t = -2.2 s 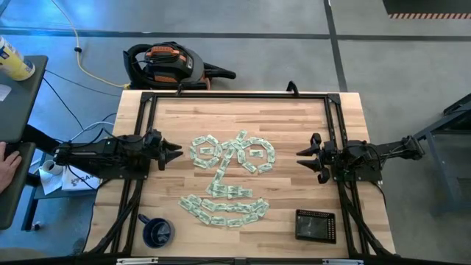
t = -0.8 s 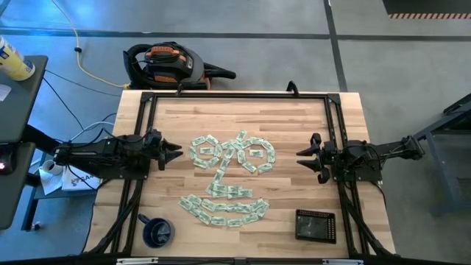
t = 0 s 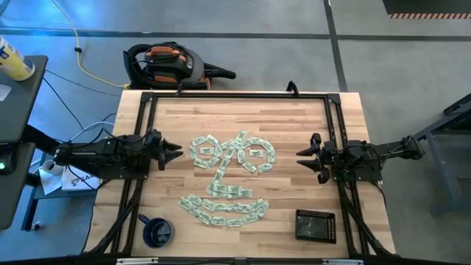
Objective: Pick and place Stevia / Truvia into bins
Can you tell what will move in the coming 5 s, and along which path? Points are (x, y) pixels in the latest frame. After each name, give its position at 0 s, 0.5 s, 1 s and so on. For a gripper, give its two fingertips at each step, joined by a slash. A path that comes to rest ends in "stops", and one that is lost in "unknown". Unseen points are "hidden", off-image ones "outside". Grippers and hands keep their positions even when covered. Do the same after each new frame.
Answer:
robot's left gripper: (182, 147)/(184, 153) (182, 147)/(184, 153) (182, 147)/(184, 153) (182, 147)/(184, 153) (182, 147)/(184, 153) (182, 147)/(184, 153) (183, 140)/(184, 143) (177, 125)/(177, 124) stops
robot's right gripper: (297, 161)/(296, 155) (297, 161)/(296, 155) (297, 161)/(296, 155) (297, 161)/(296, 155) (297, 161)/(296, 155) (297, 161)/(296, 155) (296, 157)/(296, 150) (312, 122)/(313, 119) (321, 112)/(321, 111) stops

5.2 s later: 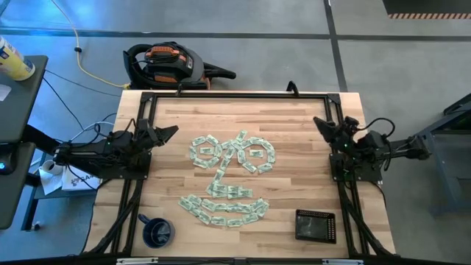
robot's left gripper: (179, 128)/(178, 126) (179, 128)/(178, 126) (181, 135)/(181, 134) (182, 136)/(182, 136) stops
robot's right gripper: (313, 120)/(311, 118) (278, 155)/(281, 151) (272, 159)/(274, 154) (272, 171)/(269, 160) (267, 171)/(264, 163) (266, 172)/(263, 165) (266, 170)/(266, 169) (267, 170)/(267, 170) (296, 184)/(296, 184) (314, 215)/(314, 215) (302, 221)/(302, 219)

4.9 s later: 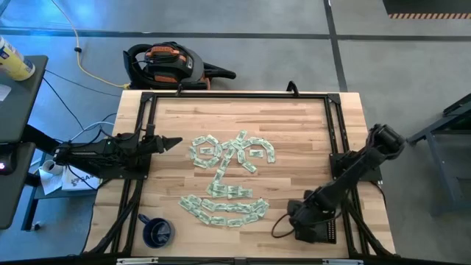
black mesh basket: (316, 226) (310, 216) (308, 212) (306, 210) stops
green sweetener packet: (271, 156) (271, 156) hidden hidden hidden hidden hidden hidden hidden (299, 208) (299, 208)
robot's right gripper: (304, 223)/(304, 223) (300, 208)/(302, 200) (289, 194)/(292, 184) (276, 163)/(282, 157) (270, 159)/(276, 155) (269, 159)/(274, 156) (273, 163)/(274, 162) (295, 194)/(295, 194) (300, 208)/(304, 203) (270, 161)/(276, 155) (268, 148)/(273, 142)

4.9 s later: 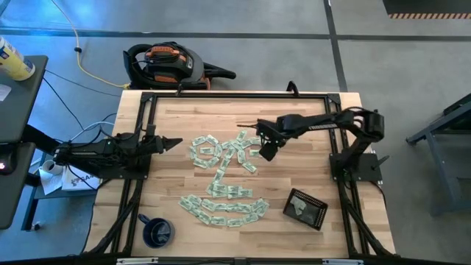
green sweetener packet: (249, 167) (249, 167) (249, 167) (249, 167) (249, 167) (249, 167) (249, 167) hidden hidden hidden (303, 209)
robot's right gripper: (269, 148)/(274, 142) (267, 149)/(271, 144) (272, 153)/(272, 153) (295, 190)/(295, 190) (300, 204)/(303, 200) (263, 177)/(269, 170) (247, 171)/(252, 162) (251, 170)/(253, 166) (271, 173)/(272, 173) (301, 203)/(303, 201) (276, 174)/(283, 166)

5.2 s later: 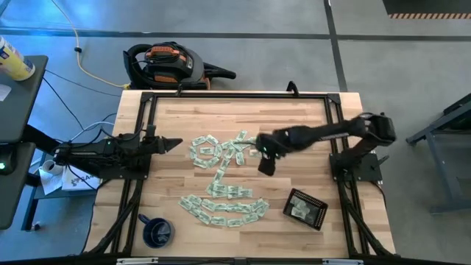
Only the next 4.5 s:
green sweetener packet: (256, 153) hidden hidden hidden hidden hidden (313, 211) stops
robot's left gripper: (181, 140)/(183, 140) (181, 139)/(183, 139) (180, 137)/(182, 137) (180, 136)/(182, 136) (182, 138)/(183, 140) (186, 147)/(188, 150) (199, 149)/(201, 156) (200, 156)/(199, 164) (204, 158)/(203, 166) (201, 164)/(201, 166)
robot's right gripper: (261, 161)/(265, 152) (255, 159)/(254, 150) (261, 161)/(261, 160) (276, 163)/(276, 163) (300, 203)/(301, 203) (300, 207)/(308, 198) (279, 178)/(290, 170) (273, 158)/(284, 151) (275, 153)/(284, 145) (274, 151)/(282, 143)

